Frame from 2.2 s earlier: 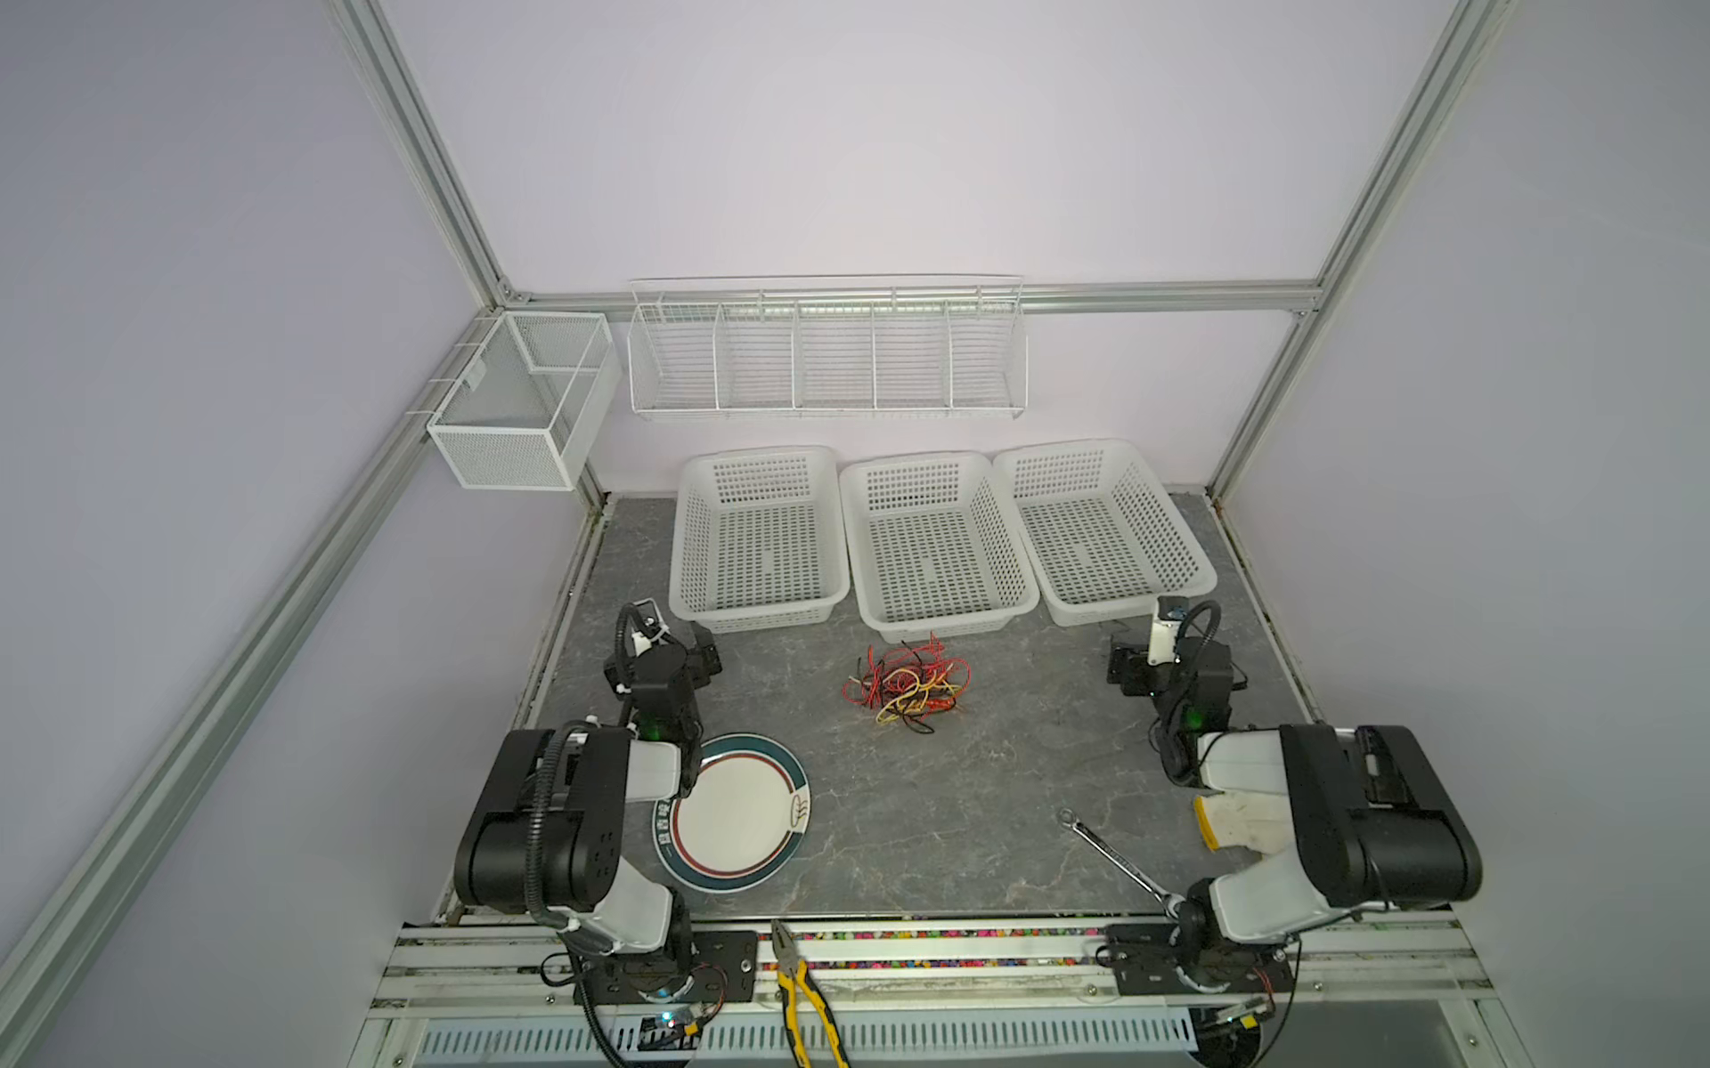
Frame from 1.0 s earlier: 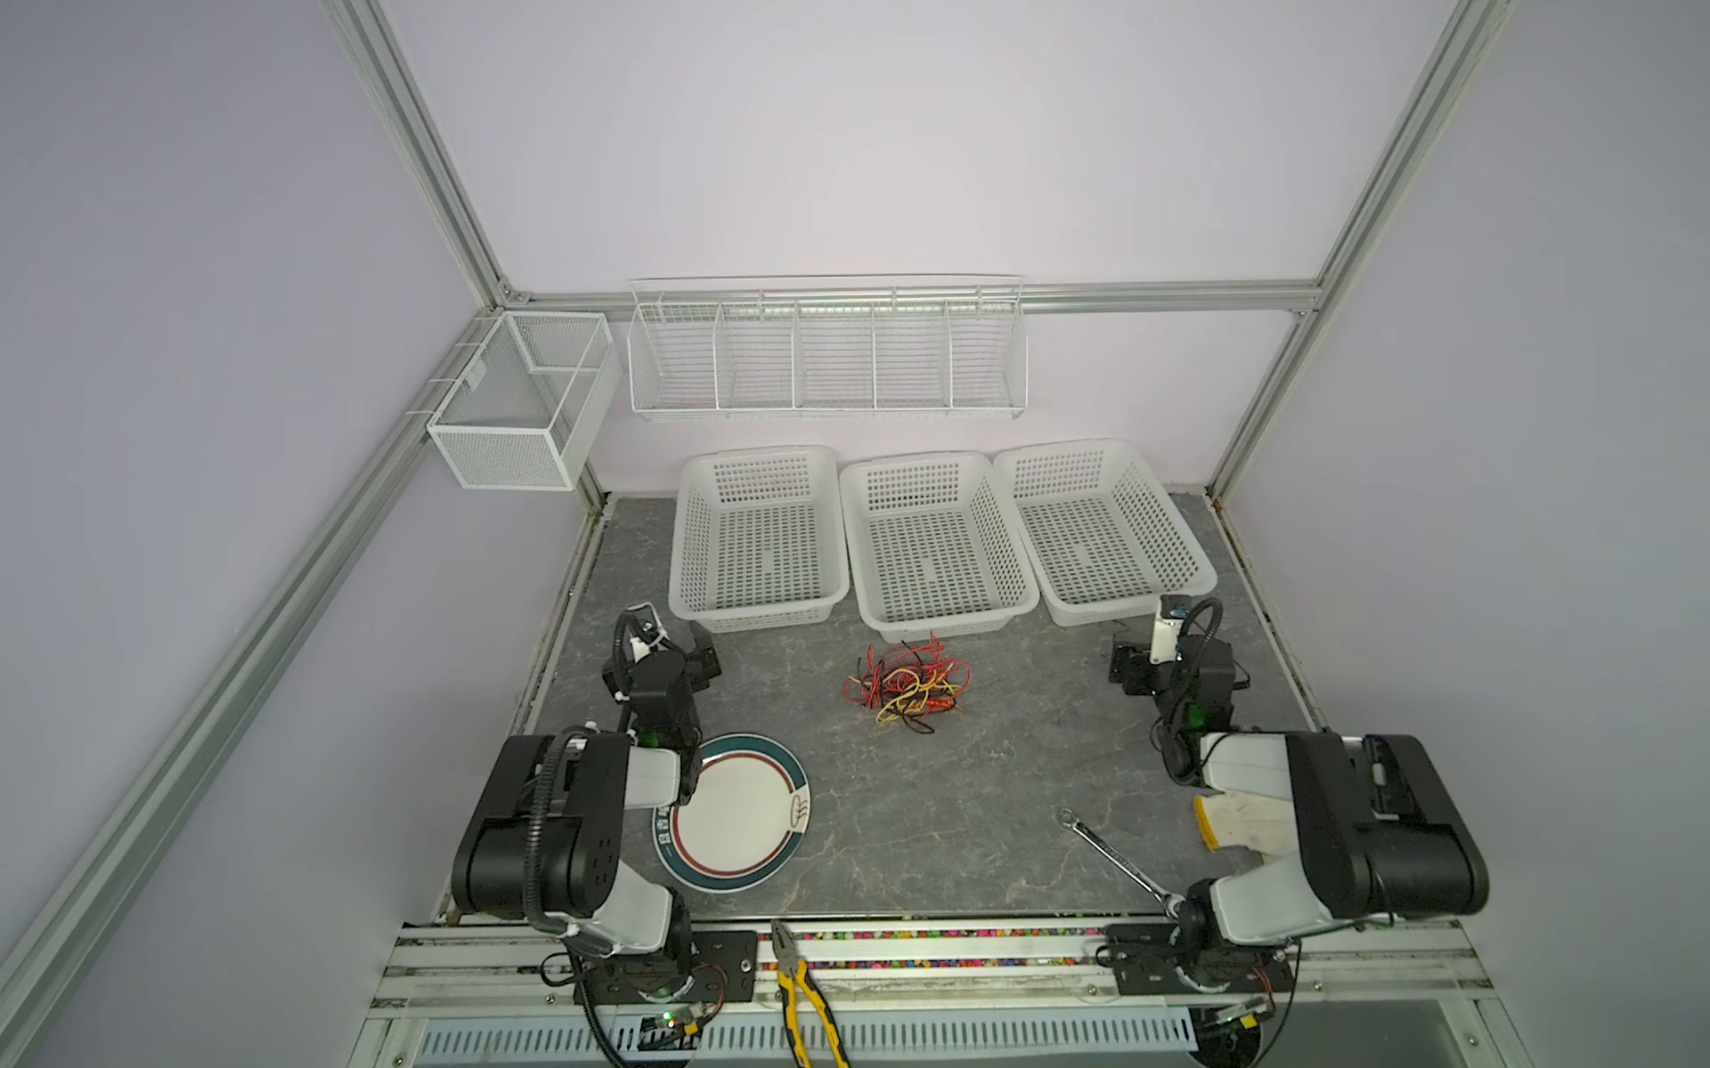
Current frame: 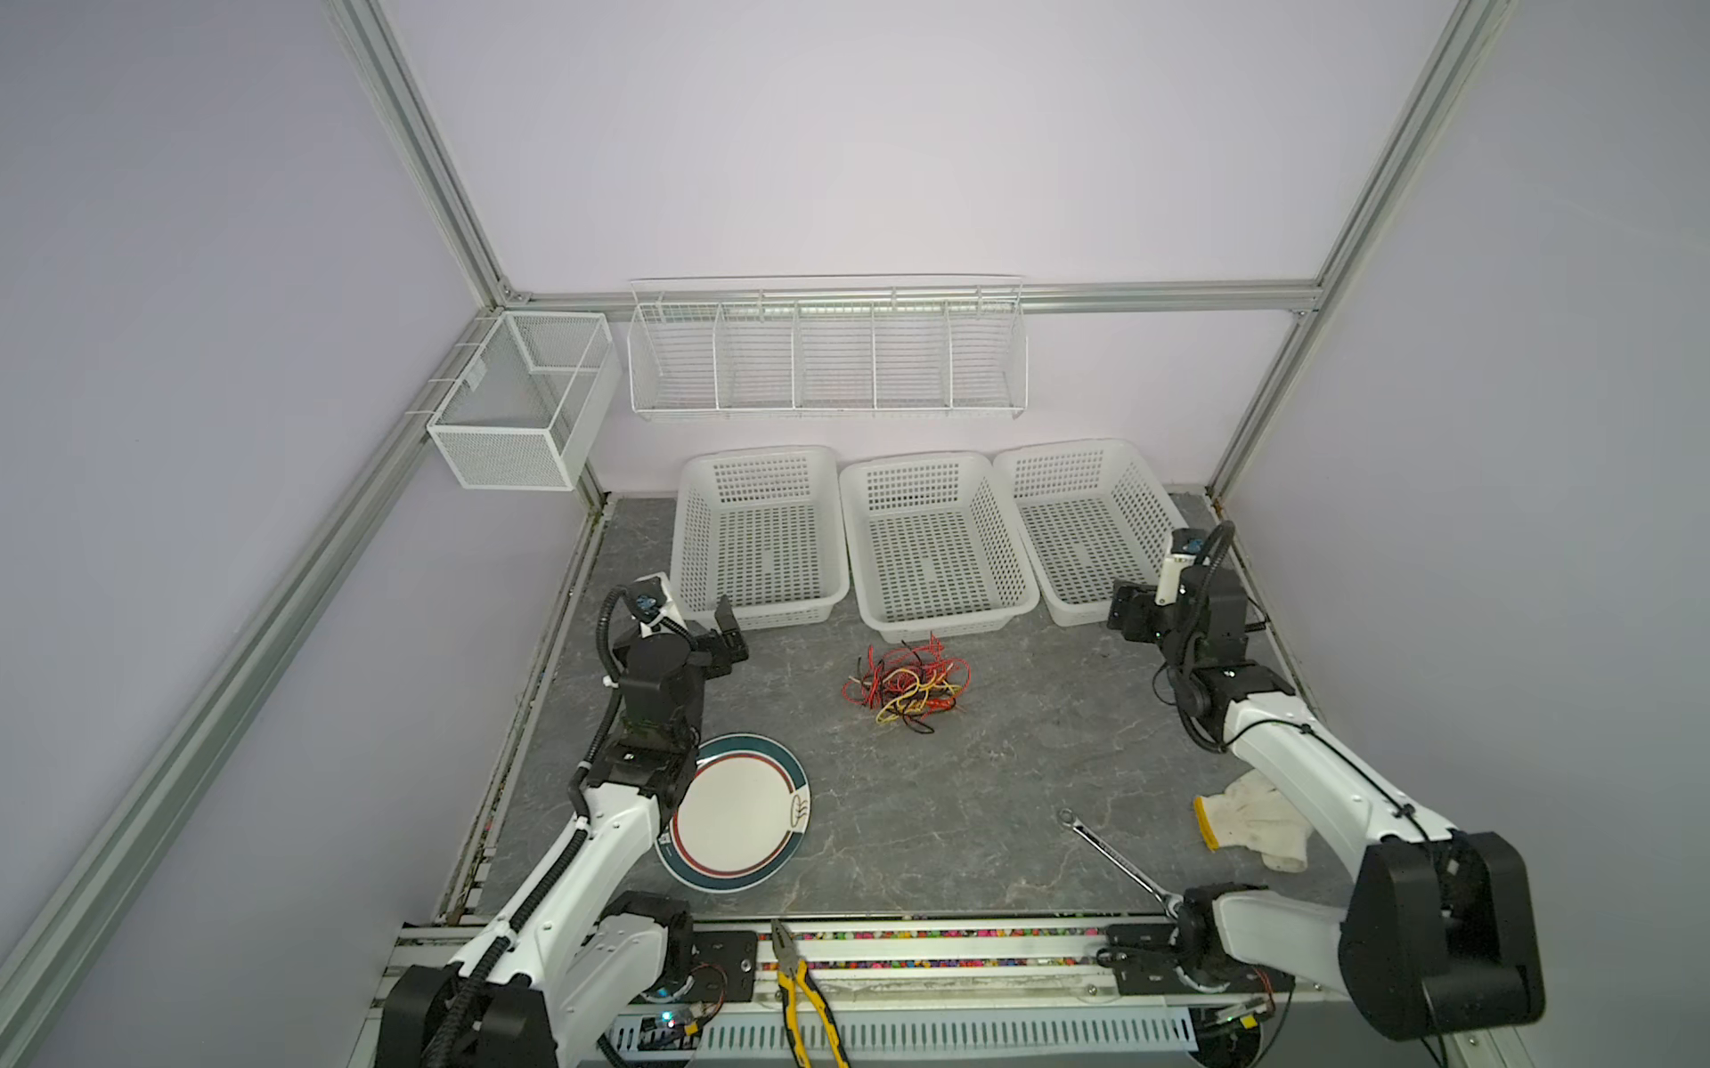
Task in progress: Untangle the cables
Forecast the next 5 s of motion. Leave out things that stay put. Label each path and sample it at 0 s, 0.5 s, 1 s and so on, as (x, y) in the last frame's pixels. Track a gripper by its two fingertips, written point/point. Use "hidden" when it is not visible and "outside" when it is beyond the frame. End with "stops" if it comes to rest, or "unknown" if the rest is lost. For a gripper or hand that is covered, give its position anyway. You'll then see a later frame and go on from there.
red cable: (911, 670) (911, 670) (911, 670) (912, 670) (916, 667) (923, 643) (914, 577) (930, 534) (938, 560) stops
red cable: (906, 686) (906, 686) (906, 686) (906, 686) (908, 687) (914, 698) (900, 732) stops
black cable: (908, 697) (908, 697) (908, 697) (908, 697) (911, 699) (921, 712) (916, 734) stops
yellow cable: (916, 692) (916, 692) (916, 692) (917, 692) (921, 694) (925, 708) (914, 734) stops
black cable: (911, 694) (911, 694) (911, 694) (911, 694) (913, 696) (921, 707) (919, 732) stops
robot's left gripper: (652, 619)/(723, 601) (744, 637)/(812, 630) (843, 661)/(909, 671) (851, 660)/(916, 667) (846, 658)/(911, 662) (846, 646)/(911, 653) (837, 649)/(901, 657) (822, 655)/(886, 662) (799, 673)/(864, 675) (806, 681)/(871, 684) (822, 687)/(884, 690)
robot's right gripper: (1117, 584)/(1179, 589) (1032, 579)/(1091, 573) (954, 654)/(991, 643) (947, 675)/(968, 668) (947, 659)/(949, 658) (948, 612)/(950, 609) (957, 547)/(960, 544) (966, 506)/(969, 505) (967, 547)/(982, 546) (963, 571)/(986, 567) (908, 671)/(926, 657)

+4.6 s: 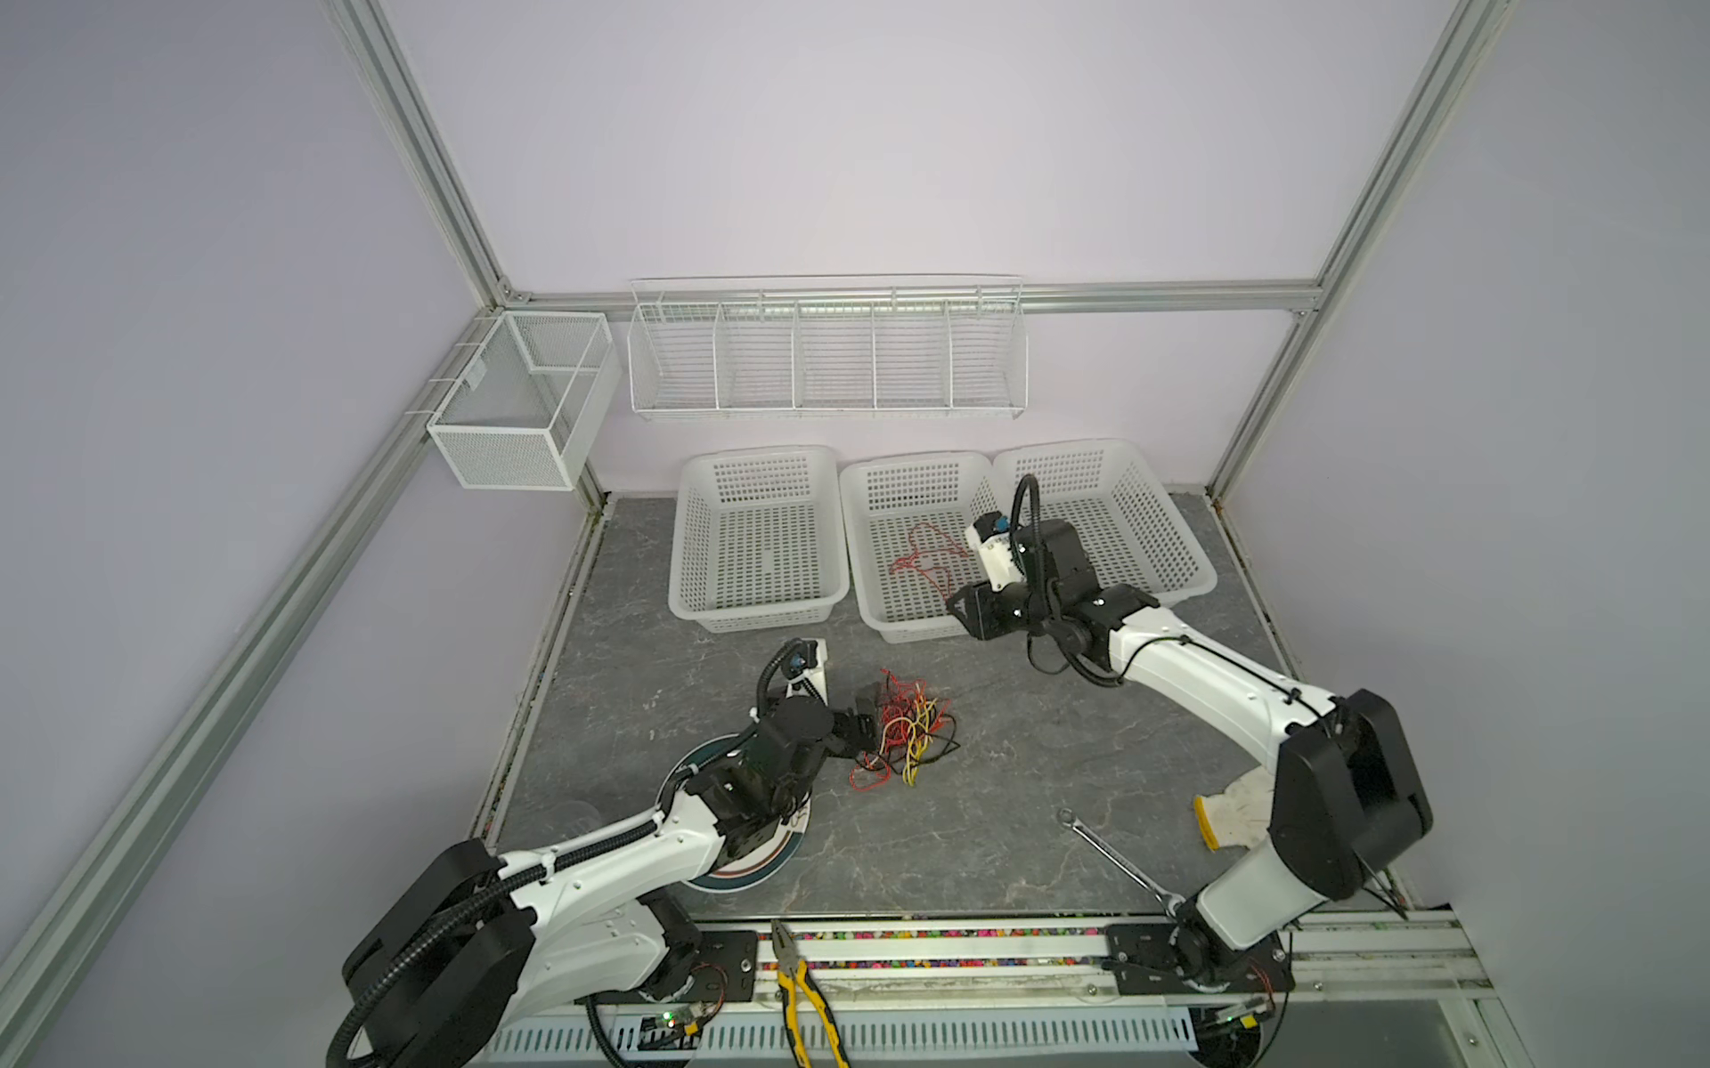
red cable: (900, 732) (900, 732) (900, 726) (900, 720) (902, 710) (912, 684) (920, 672) stops
black cable: (916, 734) (916, 734) (916, 733) (916, 732) (915, 728) (910, 710) stops
black cable: (919, 732) (919, 732) (918, 730) (917, 728) (916, 721) (914, 696) stops
robot's left gripper: (813, 684)/(876, 688) (822, 686)/(884, 689) (812, 677)/(875, 678) (803, 680)/(866, 679) (802, 682)/(865, 682) (817, 682)/(882, 686) (837, 670)/(899, 678) (864, 665)/(903, 672) (856, 659)/(906, 669) (822, 660)/(880, 677) (832, 663)/(887, 691)
robot's right gripper: (948, 605)/(969, 598) (904, 682)/(921, 669) (893, 687)/(911, 670) (894, 687)/(907, 674) (908, 658)/(910, 656) (919, 620)/(921, 617) (912, 630)/(914, 627) (907, 629)/(909, 626) (927, 616)/(929, 614) stops

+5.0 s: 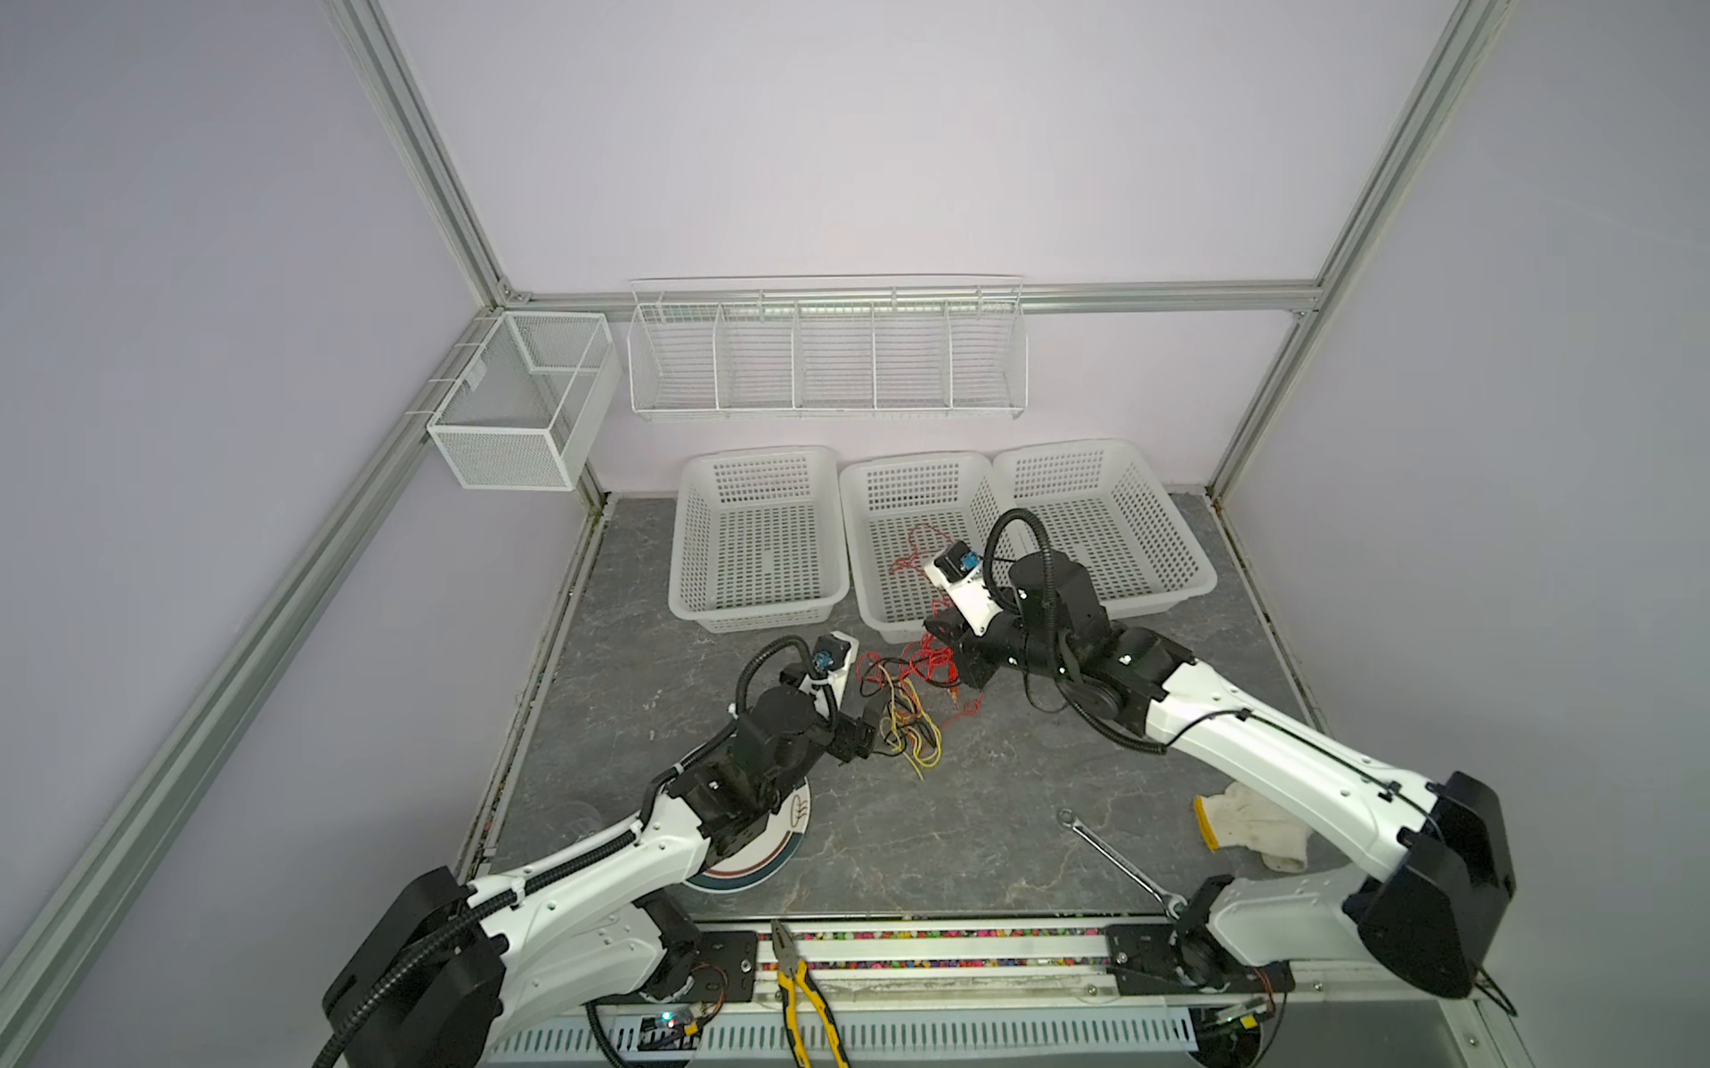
red cable: (930, 670) (932, 678) (930, 682) (932, 689) (934, 693) (931, 688) (947, 686) (969, 689) (986, 699) (984, 697) (972, 708)
black cable: (900, 702) (890, 721) (892, 729) (890, 730) (890, 735) (890, 735) (888, 697) (878, 656) (839, 639) (828, 632) (846, 635)
yellow cable: (908, 726) (911, 734) (913, 741) (910, 746) (912, 752) (914, 753) (912, 733) (904, 711) (868, 705) (839, 718) (845, 714)
robot's left gripper: (832, 663)/(887, 691) (835, 640)/(886, 675) (850, 646)/(891, 686) (854, 637)/(895, 676) (878, 652)/(904, 683) (895, 673)/(897, 676) (876, 662)/(878, 664) (837, 626)/(839, 627) (780, 601)/(782, 602) (764, 573)/(767, 573) (809, 582)/(811, 583)
robot's right gripper: (927, 625)/(929, 622) (919, 634)/(921, 632) (916, 640)/(918, 637) (911, 647)/(913, 644) (907, 649)/(908, 646) (908, 639)/(910, 637) (960, 634)/(963, 632) (1030, 647)/(1033, 647) (1045, 653)/(1048, 653) (1021, 655)/(1025, 654) (951, 669)/(976, 651)

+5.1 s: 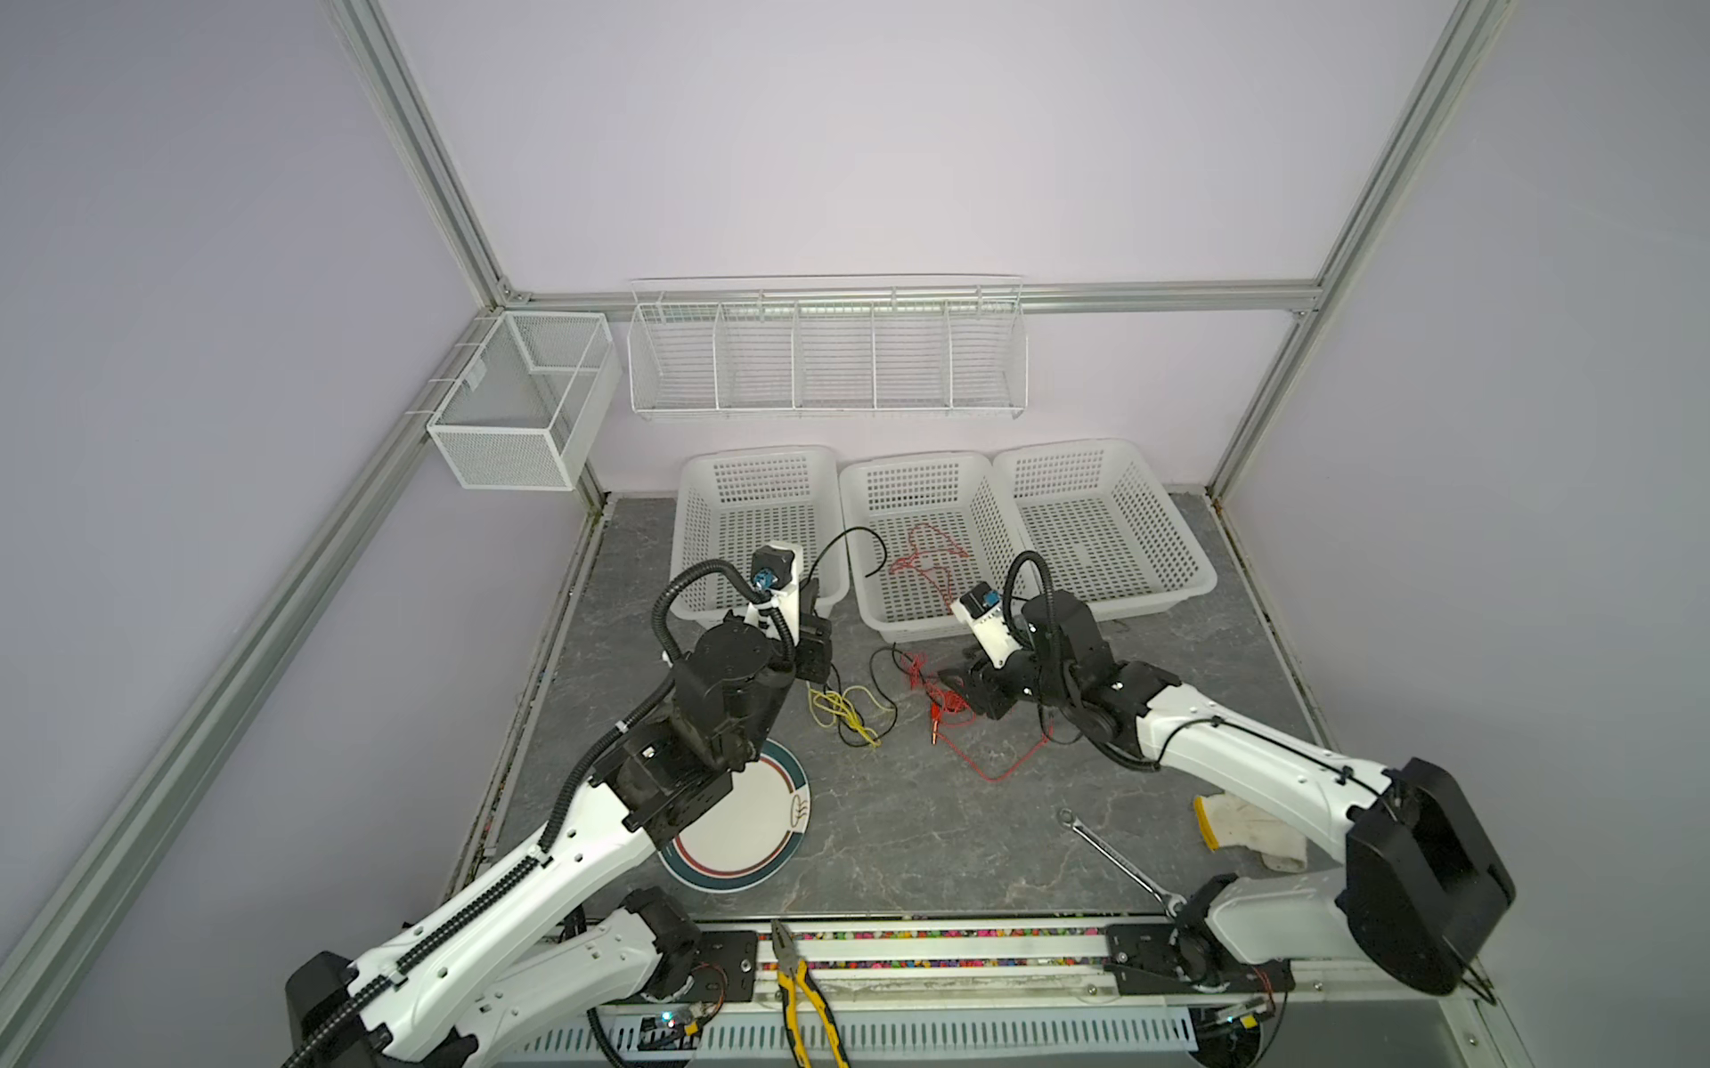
black cable: (850, 635) (860, 641) (863, 638) (863, 638) (863, 638) (863, 638) (843, 609) (795, 586) (723, 572) (662, 557) (720, 528)
yellow cable: (847, 713) (852, 718) (855, 718) (855, 717) (855, 716) (855, 721) (865, 718) (861, 692) (880, 695) (906, 708) (906, 708)
black cable: (903, 686) (906, 692) (912, 703) (917, 710) (922, 716) (922, 716) (928, 718) (930, 716) (941, 722) (954, 729) (954, 729)
robot's left gripper: (811, 582)/(814, 583) (832, 586)/(835, 586) (838, 582)/(840, 583) (840, 580)/(843, 581) (840, 580)/(843, 581) (841, 580)/(844, 581) (817, 561)/(820, 561) (734, 550)/(738, 551) (650, 546)/(654, 546) (633, 530)/(637, 529) (692, 464)/(696, 464)
robot's right gripper: (941, 675)/(965, 654) (891, 692)/(909, 667) (864, 711)/(878, 689) (858, 723)/(869, 705) (852, 719)/(858, 708) (842, 714)/(843, 711) (852, 718)/(853, 715) (854, 710)/(856, 708) (877, 719)/(878, 717) (890, 730)/(892, 728) (889, 728)/(890, 726)

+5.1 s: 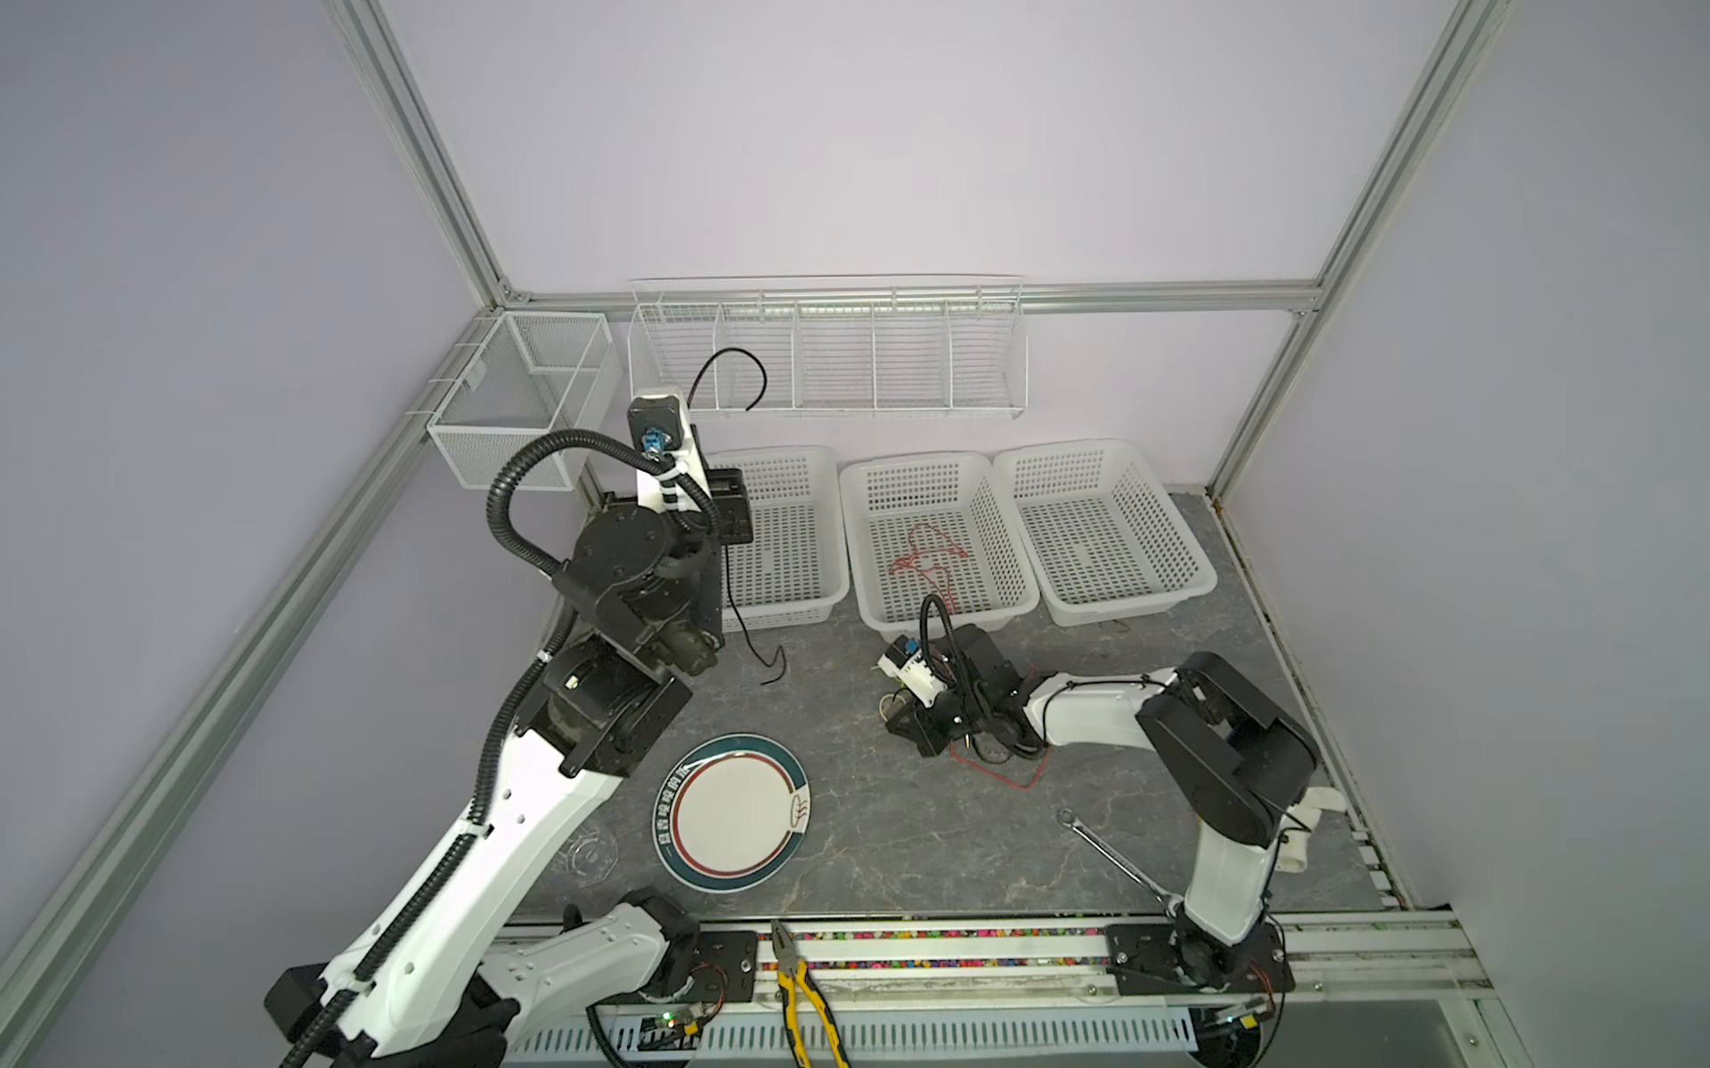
black cable: (735, 521) (761, 417) (780, 529) (791, 555) stops
robot's left gripper: (690, 431)/(694, 431) (704, 350)/(707, 350) (723, 452)/(726, 451) (724, 476)/(727, 476) (740, 527)/(742, 527) (734, 535)/(761, 532) (772, 540)/(807, 542) (831, 587)/(861, 603) (829, 590)/(849, 602) stops

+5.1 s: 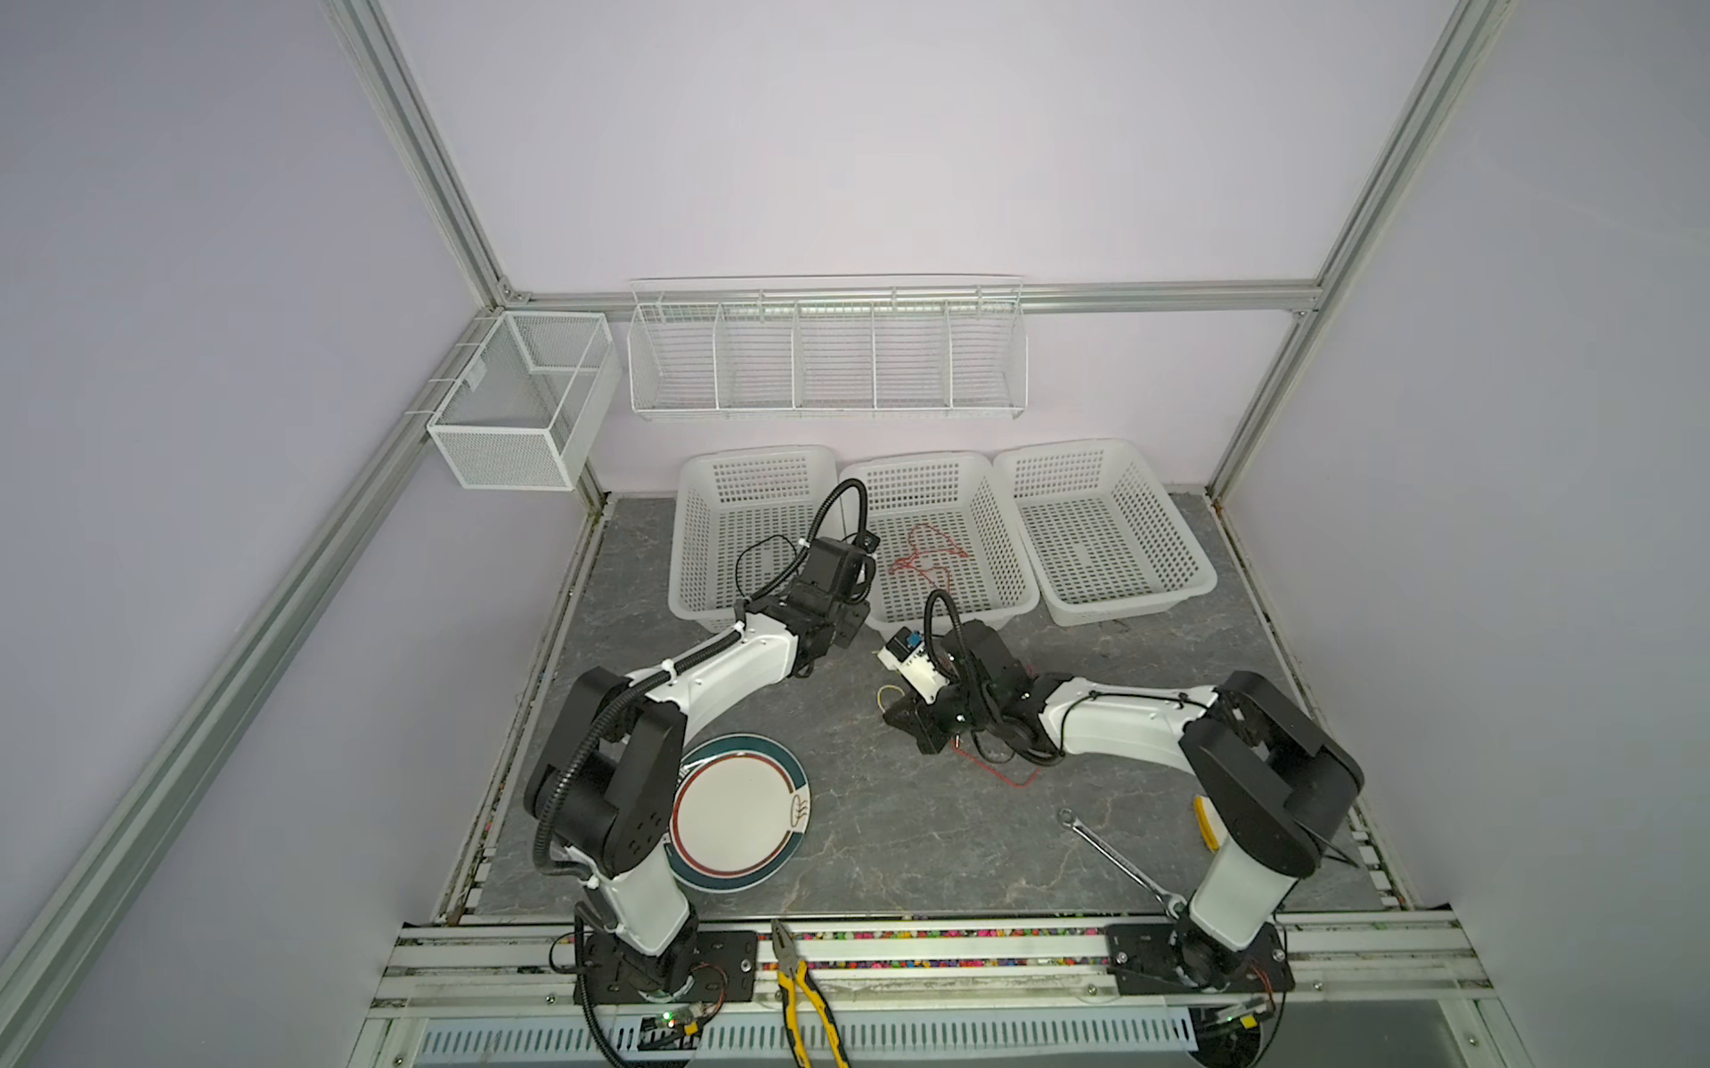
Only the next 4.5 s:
yellow cable: (903, 705) (903, 705) (903, 705) (895, 681) (899, 675) (902, 669) (899, 671) (893, 675) (882, 670) (869, 683)
black cable: (957, 729) (957, 729) (957, 729) (951, 710) (945, 697) (939, 684) (935, 684) (933, 689) stops
robot's left gripper: (835, 596)/(837, 597) (819, 562)/(821, 563) (762, 544)/(764, 544) (759, 559)/(793, 561) (773, 568)/(814, 572) (817, 604)/(859, 616) (845, 629)/(882, 634) (866, 637)/(877, 637) (859, 649)/(861, 648) (832, 661)/(835, 661)
robot's right gripper: (885, 719)/(887, 717) (885, 719)/(887, 717) (885, 720)/(887, 717) (879, 696)/(881, 693) (879, 643)/(881, 641) (885, 638)/(887, 636) (872, 656)/(873, 654) (869, 660)/(871, 657) (868, 666)/(881, 653) (901, 661)/(920, 646)

